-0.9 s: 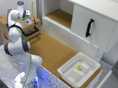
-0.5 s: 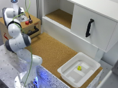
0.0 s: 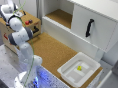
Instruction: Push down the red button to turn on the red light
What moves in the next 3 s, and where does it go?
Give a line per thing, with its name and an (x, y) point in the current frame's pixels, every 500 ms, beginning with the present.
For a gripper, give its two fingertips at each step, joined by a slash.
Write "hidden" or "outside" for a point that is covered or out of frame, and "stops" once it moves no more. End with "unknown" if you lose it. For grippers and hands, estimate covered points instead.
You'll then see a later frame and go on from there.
gripper: (15, 17)/(9, 19) (11, 16)/(7, 17) (8, 17)/(7, 18) (7, 19)/(7, 19) (7, 19)/(7, 19) (7, 18)/(7, 18) (8, 19)/(8, 19)

